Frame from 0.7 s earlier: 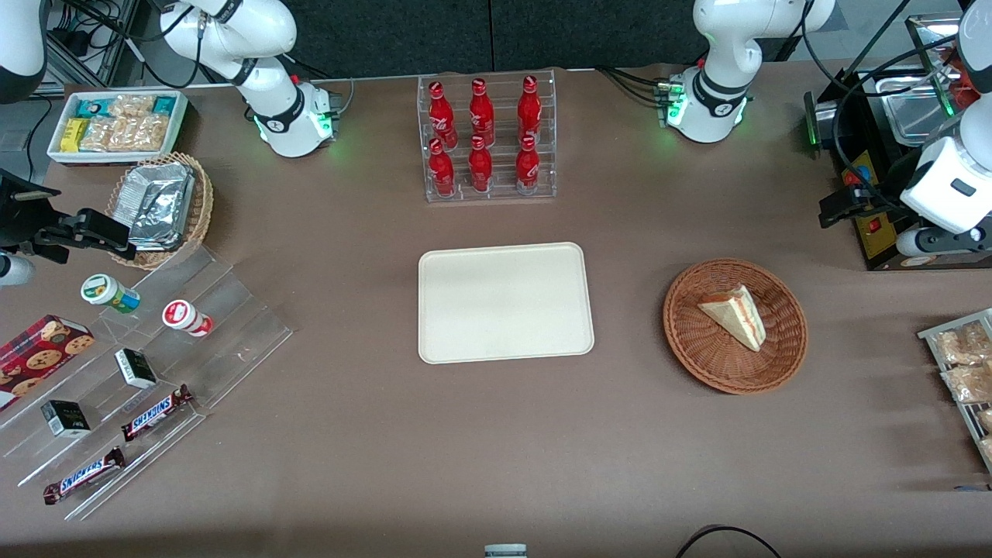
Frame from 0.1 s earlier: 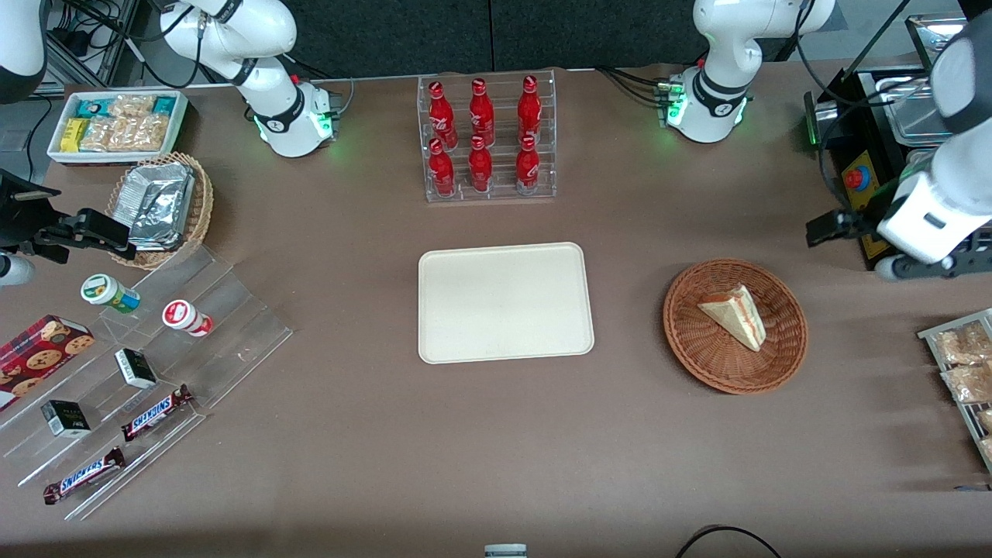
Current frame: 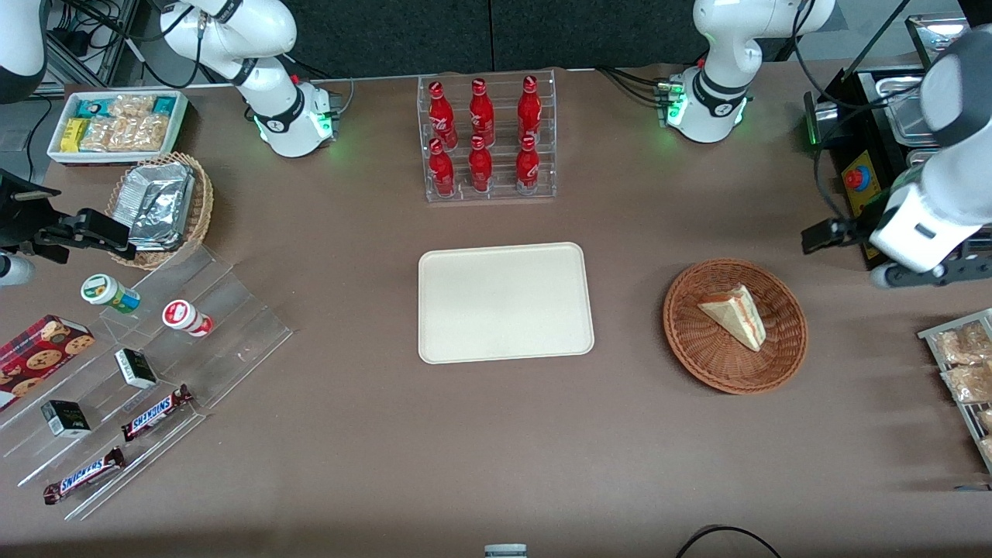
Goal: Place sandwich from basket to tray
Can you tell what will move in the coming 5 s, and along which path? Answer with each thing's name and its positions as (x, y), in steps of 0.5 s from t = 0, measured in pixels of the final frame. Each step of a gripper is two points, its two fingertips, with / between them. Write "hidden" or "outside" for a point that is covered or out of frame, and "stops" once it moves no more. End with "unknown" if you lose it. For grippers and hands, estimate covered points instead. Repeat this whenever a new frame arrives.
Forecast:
triangular sandwich: (736, 316) (736, 316) (736, 316) (736, 316) (736, 316) (736, 316) (702, 317) (657, 319) (586, 310) (518, 295) (500, 294)
gripper: (807, 249)/(863, 243) (773, 295)/(815, 276) (743, 316)/(774, 291) (724, 321)/(754, 297) (724, 317)/(753, 292) (727, 310)/(742, 298) (742, 305)/(749, 300) (694, 291)/(702, 288) (574, 280)/(582, 279) (508, 263)/(515, 263) (497, 273)/(504, 273)

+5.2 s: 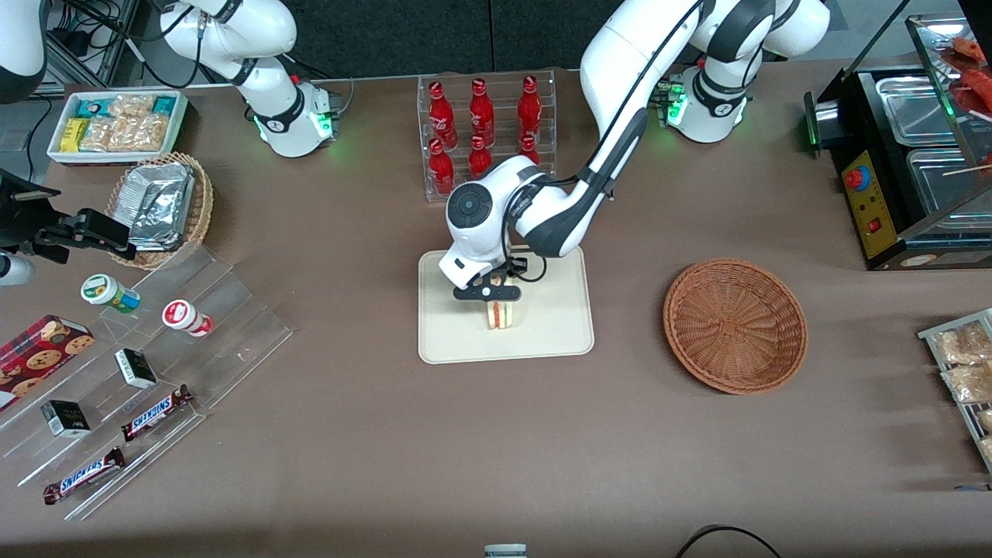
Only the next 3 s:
gripper: (497, 279)/(503, 279) (498, 282)/(505, 282) (484, 284)/(518, 282) (508, 280)/(555, 268) (626, 257)/(683, 244) (762, 218)/(827, 213) (818, 176)/(886, 174)

